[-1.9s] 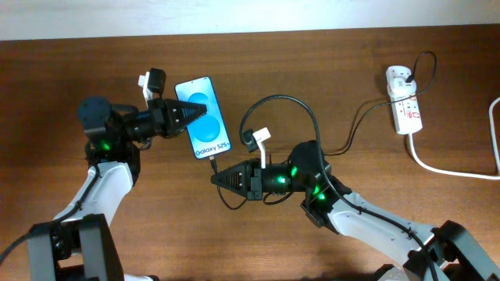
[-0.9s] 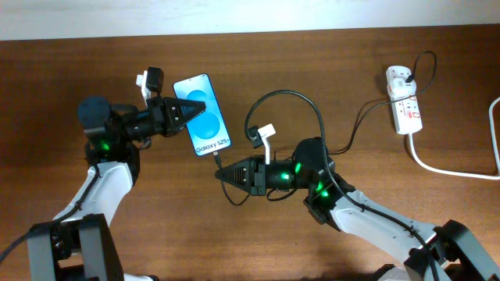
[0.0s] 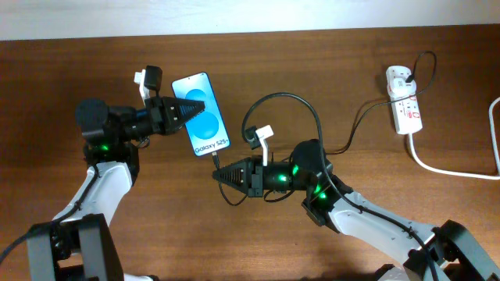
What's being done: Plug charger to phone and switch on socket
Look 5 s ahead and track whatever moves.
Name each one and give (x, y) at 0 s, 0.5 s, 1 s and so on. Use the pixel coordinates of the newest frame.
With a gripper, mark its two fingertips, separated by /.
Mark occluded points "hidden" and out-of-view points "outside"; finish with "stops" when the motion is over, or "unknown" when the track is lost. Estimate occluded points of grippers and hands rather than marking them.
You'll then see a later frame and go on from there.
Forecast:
blue-screen Galaxy phone: (201, 114) (211, 115) (215, 116) (216, 114) (217, 114) (219, 122) (222, 135) (227, 142) (237, 137) (236, 136) (220, 140)
robot's left gripper: (205, 106)/(205, 106) (220, 108)/(220, 108) (220, 108)/(220, 108) (223, 107)/(223, 107) (223, 104)/(223, 104) (228, 110)/(228, 110) (224, 124)/(224, 124) (224, 128)/(224, 128) (240, 126)/(240, 126) (242, 130)/(242, 129) (222, 134)/(223, 133)
robot's right gripper: (216, 174)/(216, 174) (222, 176)/(222, 176) (228, 174)/(228, 174) (229, 170)/(229, 170) (229, 167)/(229, 167) (230, 172)/(230, 172) (231, 150)/(233, 149) (259, 136)/(265, 135) (334, 154)/(350, 155) (340, 177)/(368, 180) (327, 197)/(365, 203)

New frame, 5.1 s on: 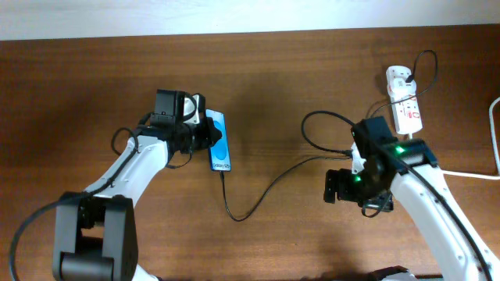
blue-screen Galaxy phone: (218, 140) (234, 147) (235, 151) (235, 152) (234, 153) (233, 153) (232, 153) (230, 153) (227, 154) (231, 153) (231, 152)
robot's left gripper: (219, 135)/(220, 135) (238, 141)/(238, 141) (236, 147)/(243, 144) (235, 151)/(242, 147) (231, 151)/(242, 145) (228, 152)/(242, 145) (225, 150)/(246, 140) (217, 152)/(242, 140) (212, 151)/(239, 140) (217, 142)/(245, 134) (179, 135)/(213, 126)

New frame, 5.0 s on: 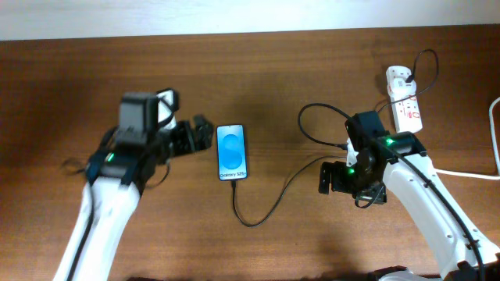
robot's left gripper: (179, 135)/(213, 126) (97, 221)/(145, 207) (89, 238)/(138, 221) stops
robot's right gripper: (321, 189)/(359, 197) (321, 187)/(358, 195) (341, 192)/(370, 200) (399, 187)/(399, 187) (444, 143)/(444, 143) (422, 119)/(423, 119) (425, 105)/(425, 105) (420, 103)/(420, 103) (408, 97)/(408, 97) (412, 98)/(412, 98) (415, 95)/(415, 95)

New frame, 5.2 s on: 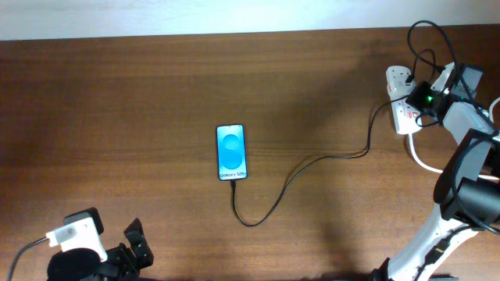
white power strip: (404, 100) (404, 100) (404, 100) (404, 100) (404, 100) (404, 100) (404, 100) (403, 100) (400, 99) (389, 97) (387, 96)
robot's right gripper: (413, 95)/(414, 95) (412, 97)/(412, 97) (413, 97)/(413, 97) (418, 95)/(418, 95) (414, 94)/(414, 94) (412, 94)/(412, 94) (411, 95)/(411, 95) (409, 96)/(409, 96) (408, 96)/(408, 96) (395, 98)/(396, 98) (388, 103)/(388, 103)

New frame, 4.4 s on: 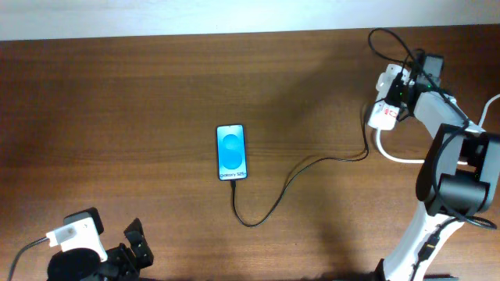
robot's right gripper: (398, 96)/(398, 96) (389, 101)/(389, 101) (405, 91)/(405, 91) (394, 93)/(394, 93) (401, 95)/(401, 95) (397, 96)/(397, 96) (389, 95)/(389, 95) (393, 94)/(393, 94) (380, 88)/(380, 88) stops

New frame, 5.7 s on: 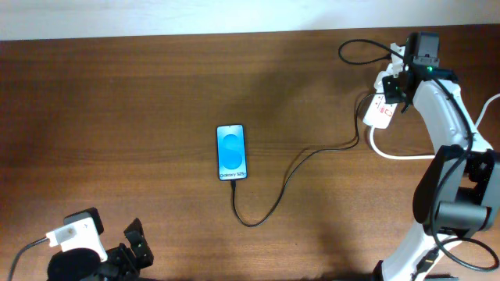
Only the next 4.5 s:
robot's right gripper: (401, 88)/(401, 88) (395, 95)/(396, 95) (403, 95)/(403, 95) (399, 96)/(399, 96) (398, 95)/(398, 95) (394, 96)/(394, 96) (388, 95)/(388, 95) (399, 95)/(399, 94) stops

